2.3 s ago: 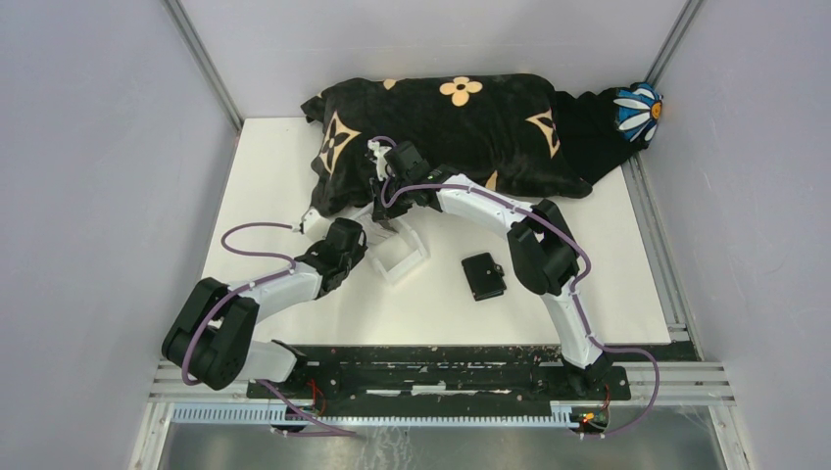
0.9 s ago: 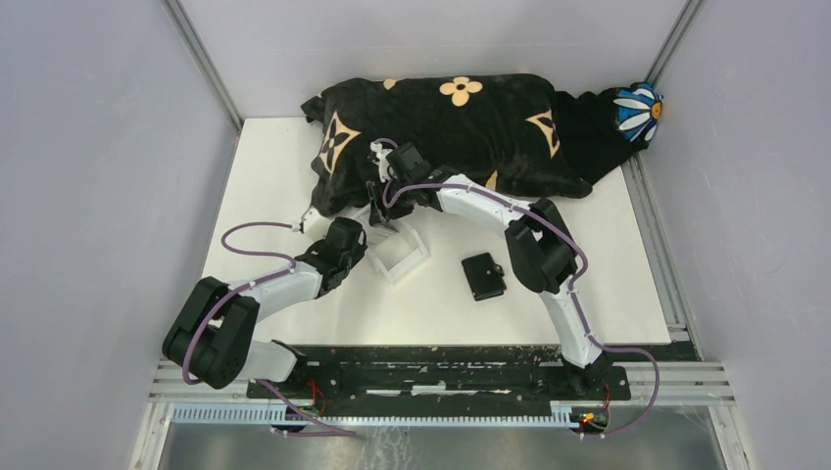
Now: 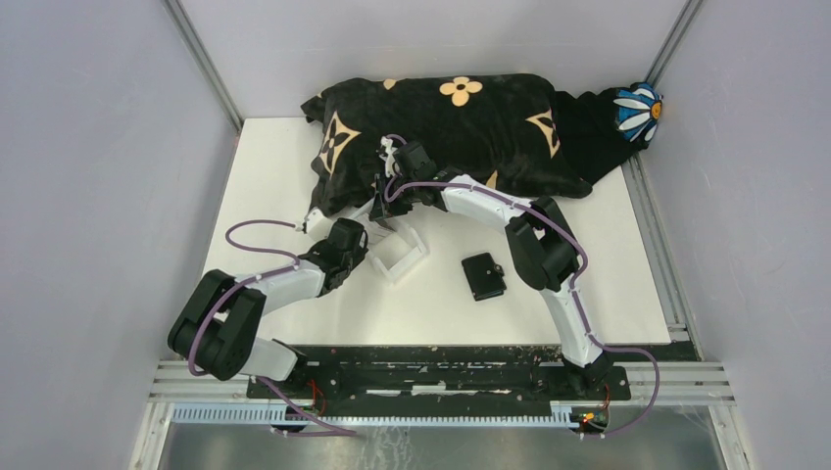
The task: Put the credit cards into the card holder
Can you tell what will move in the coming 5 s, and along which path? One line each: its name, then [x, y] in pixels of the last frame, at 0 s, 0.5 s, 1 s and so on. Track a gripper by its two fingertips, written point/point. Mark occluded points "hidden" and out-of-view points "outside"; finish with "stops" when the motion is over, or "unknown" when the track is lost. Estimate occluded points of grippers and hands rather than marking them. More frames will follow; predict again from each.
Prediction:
robot's right gripper: [370, 218]/[375, 218] [368, 220]/[377, 219] [373, 224]/[382, 223] [374, 222]/[378, 221] [376, 224]/[379, 223] [382, 225]/[384, 225] [386, 223]/[387, 223] [389, 221]/[392, 221] [391, 227]/[398, 226] [391, 231]/[398, 228] [386, 223]/[394, 219]

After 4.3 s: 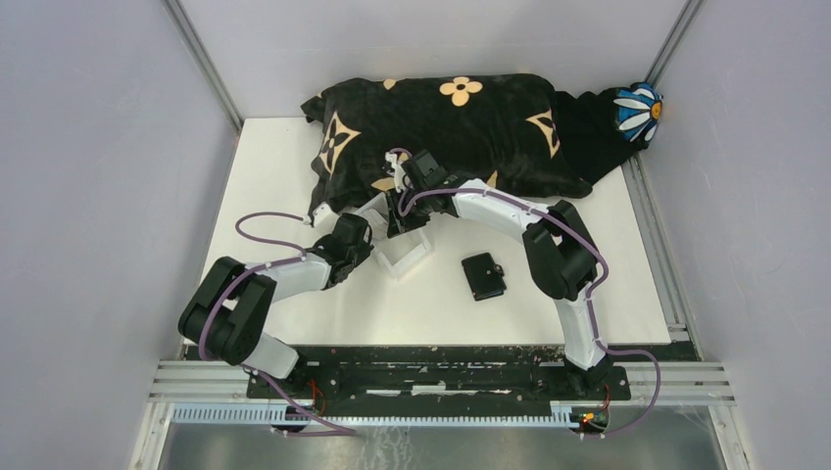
robot's right gripper: [390, 234]/[397, 231] [388, 223]/[395, 220] [387, 228]/[395, 223] [387, 229]/[395, 225] [389, 226]/[393, 223] [391, 224]/[395, 222] [393, 222]/[397, 220] [397, 218]/[402, 215] [400, 220]/[405, 217] [401, 219]/[406, 216] [396, 208]/[400, 206]

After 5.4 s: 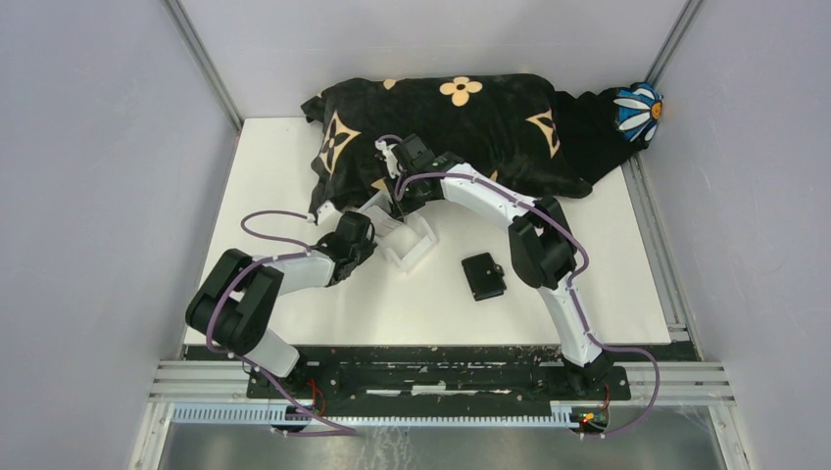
black credit card: [397, 212] [397, 210] [403, 207] [419, 215] [432, 248] [436, 264] [437, 274] [440, 279] [443, 280] [446, 274] [452, 267]
robot's left gripper: [367, 244]/[367, 244] [366, 244]/[366, 244] [355, 241]/[355, 241] [355, 238]/[374, 225] [398, 245]/[416, 246] [412, 253]/[426, 263] [430, 268]/[437, 279] [437, 278]/[437, 278] [441, 278]/[441, 278] [443, 272]/[443, 272] [443, 261]/[443, 261]
robot's right gripper: [398, 214]/[401, 212] [401, 210]/[401, 210] [405, 203]/[405, 203] [425, 216]/[425, 216] [440, 251]/[440, 251] [444, 264]/[444, 264] [445, 274]/[445, 274] [449, 275]/[449, 275] [450, 264]/[462, 261] [477, 246]/[494, 243] [469, 266]/[485, 265]

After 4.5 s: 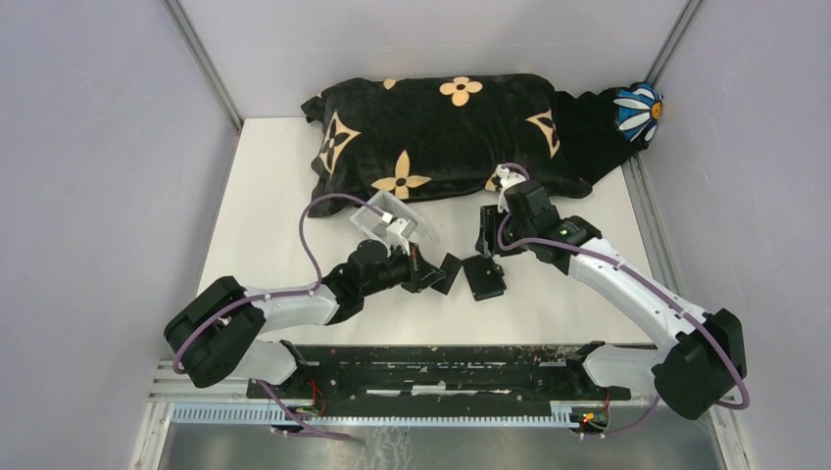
black credit card: [447, 274] [452, 267] [457, 260] [457, 260] [457, 258] [459, 257] [461, 256] [463, 256] [468, 260] [473, 266] [495, 274]
robot's left gripper: [444, 272]/[444, 272] [443, 261]/[443, 261] [452, 259]/[452, 259] [454, 262]/[454, 262] [454, 260]/[454, 260] [456, 257]/[456, 257] [457, 256]/[457, 256] [460, 257]/[460, 257] [462, 260]/[462, 260] [463, 267]/[467, 264] [455, 276]/[460, 275]
robot's right gripper: [477, 246]/[494, 243] [469, 266]/[485, 265] [456, 256]/[471, 258] [458, 256]/[466, 258] [463, 253]/[463, 253] [463, 250]/[465, 251] [464, 249]/[465, 250] [466, 251]/[468, 252] [469, 253]/[469, 253] [473, 258]/[473, 258] [487, 268]/[487, 268]

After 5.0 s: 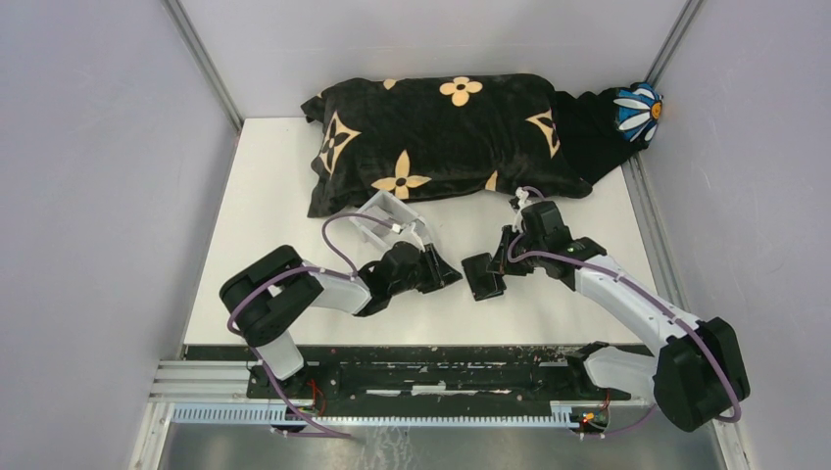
black credit card: [495, 274] [498, 271] [502, 269] [504, 269] [505, 269] [503, 267] [499, 266] [492, 265] [474, 264] [463, 268] [464, 269]
black card holder: [483, 277] [483, 277] [483, 277] [483, 277] [483, 277] [481, 277] [481, 277] [480, 275] [472, 277] [466, 282] [466, 284]
robot's left gripper: [455, 276]/[460, 275] [457, 273]/[462, 272] [459, 273]/[464, 272] [459, 274]/[463, 273] [458, 276]/[462, 275] [458, 276]/[462, 275] [458, 276]/[461, 276] [454, 279]/[456, 279] [432, 275]/[433, 275] [429, 269]/[429, 269] [433, 285]/[433, 284]
robot's right gripper: [487, 268]/[487, 268] [494, 262]/[494, 262] [502, 254]/[502, 254] [507, 255]/[507, 255] [507, 256]/[507, 256] [502, 258]/[502, 258] [498, 257]/[498, 257] [490, 255]/[490, 255] [465, 262]/[465, 262] [458, 271]/[458, 271] [460, 271]/[460, 271]

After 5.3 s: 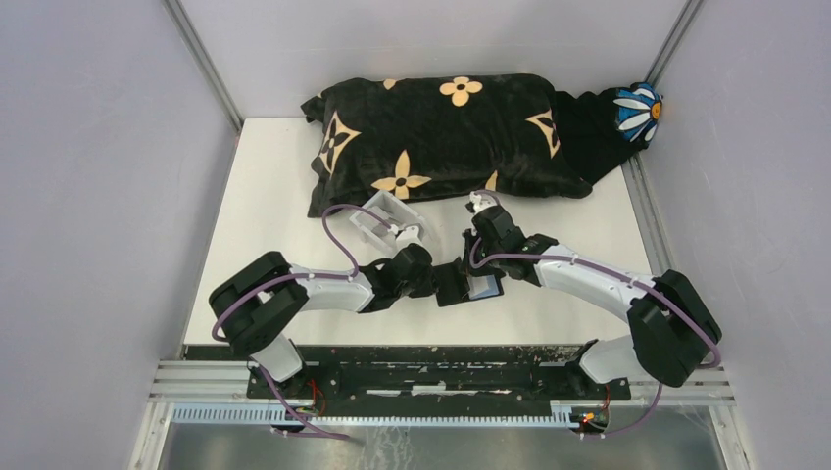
black credit card: [466, 267] [479, 266] [491, 264] [498, 265] [499, 266] [500, 266] [497, 267] [493, 268] [488, 269] [477, 271] [466, 273]
robot's right gripper: [462, 268]/[462, 268] [477, 249]/[477, 249] [500, 251]/[500, 251] [500, 262]/[500, 262] [500, 263]/[500, 263] [500, 264]/[500, 264] [497, 264]/[497, 264] [494, 265]/[494, 265] [488, 262]/[488, 262] [480, 260]/[480, 260] [468, 267]/[468, 267]

